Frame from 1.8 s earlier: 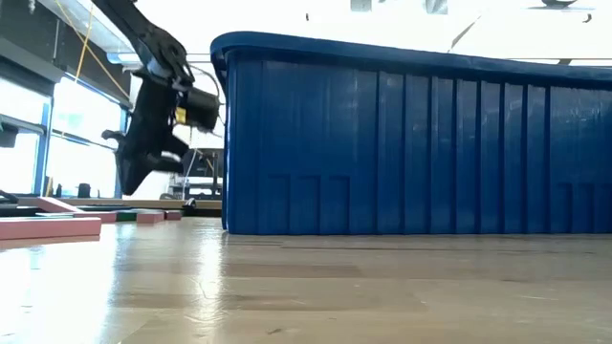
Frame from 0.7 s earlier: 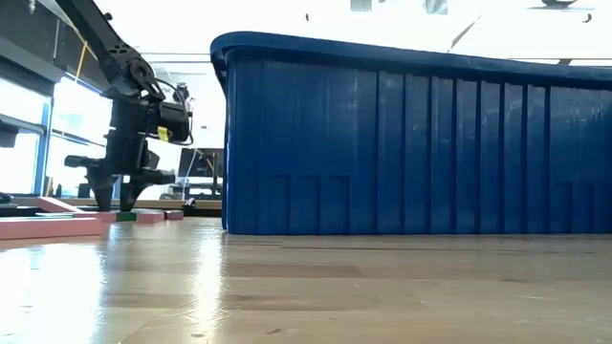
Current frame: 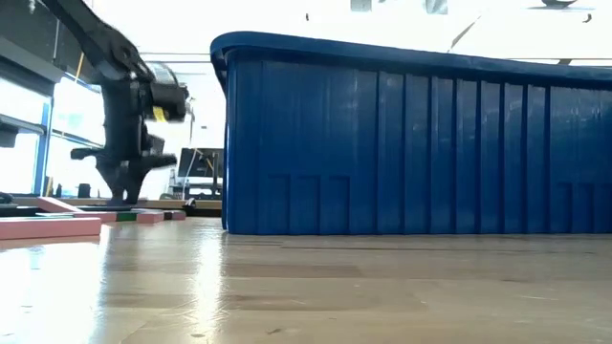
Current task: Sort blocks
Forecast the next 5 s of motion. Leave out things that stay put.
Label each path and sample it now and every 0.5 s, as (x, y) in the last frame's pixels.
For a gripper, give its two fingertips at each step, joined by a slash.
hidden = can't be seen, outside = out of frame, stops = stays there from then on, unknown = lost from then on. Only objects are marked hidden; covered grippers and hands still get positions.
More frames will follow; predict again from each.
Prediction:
dark blue block: (120, 204) (204, 57) hidden hidden hidden hidden hidden hidden hidden hidden hidden
left gripper: (117, 203)/(132, 204) (199, 57)/(211, 55) (238, 104)/(251, 103) (276, 151)/(290, 151) (293, 152)/(309, 152) (294, 123)/(314, 123) (296, 93)/(318, 93) outside outside (29, 74)/(44, 57) (26, 107)/(39, 98)

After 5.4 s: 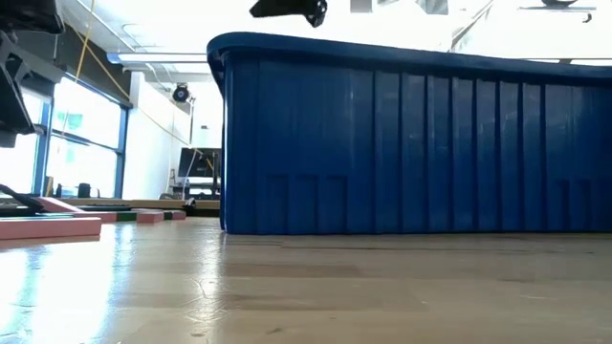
blue plastic bin: (419, 138) (417, 138) (410, 138) (391, 133) (379, 130) stops
left gripper: (23, 133)/(35, 131) (36, 124)/(46, 120) (18, 128)/(29, 122) (33, 108)/(44, 103) (55, 125)/(65, 121) (80, 184)/(90, 181) outside outside outside outside outside
right gripper: (251, 11)/(255, 16) (262, 54)/(270, 59) (251, 69)/(258, 69) (224, 29)/(235, 47) (208, 5)/(222, 33) outside outside outside outside outside outside

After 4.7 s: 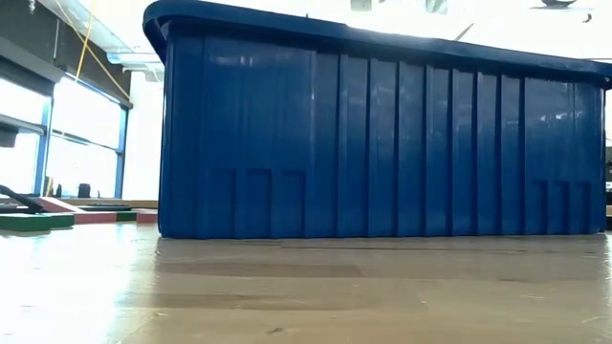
right gripper: outside outside outside (374, 83)/(386, 83) (368, 156)/(381, 156) (368, 185)/(381, 185) (366, 191)/(383, 191) (363, 191)/(384, 191) outside outside outside

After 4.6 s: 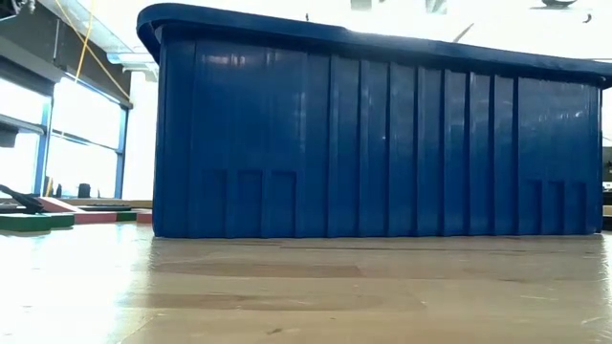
left gripper: outside outside (95, 181)/(124, 179) (109, 193)/(135, 193) (123, 206)/(145, 208) (134, 216)/(153, 220) outside outside outside outside outside

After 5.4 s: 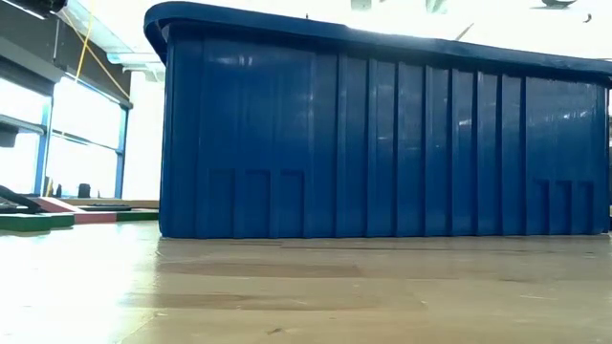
left gripper: outside outside outside (206, 43)/(225, 40) (204, 46)/(223, 42) (201, 49)/(220, 45) (199, 50)/(218, 46) (189, 56)/(208, 52) (173, 75)/(193, 69) (175, 90)/(197, 83) (196, 95)/(217, 88)
right gripper: outside outside outside (402, 129)/(415, 129) (402, 156)/(417, 156) (402, 189)/(418, 189) (396, 181)/(416, 181) (396, 97)/(416, 100) (413, 22)/(424, 29) (420, 18)/(433, 22) (422, 29)/(436, 27)

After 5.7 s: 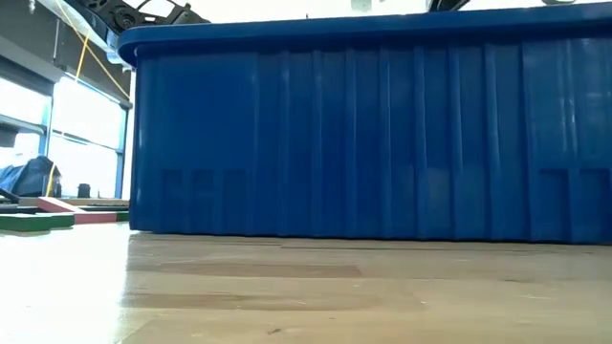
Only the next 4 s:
blue plastic bin: (390, 128) (392, 126) (393, 125) (394, 125) (398, 116) (386, 133) (375, 150) (369, 160) (371, 160)
left gripper: (225, 100)/(244, 96) (225, 99)/(240, 96) (226, 99)/(240, 96) (228, 99)/(241, 97) (206, 94)/(218, 91) (224, 105)/(235, 101) (242, 116)/(252, 112) (247, 106)/(255, 100) (231, 65)/(238, 55)
right gripper: (426, 43)/(440, 33) (432, 36)/(454, 20) (455, 53)/(464, 39) (488, 85)/(473, 81) (493, 80)/(481, 79) (474, 107)/(465, 104) (454, 134)/(449, 129) (443, 141)/(439, 133) (444, 118)/(437, 107)

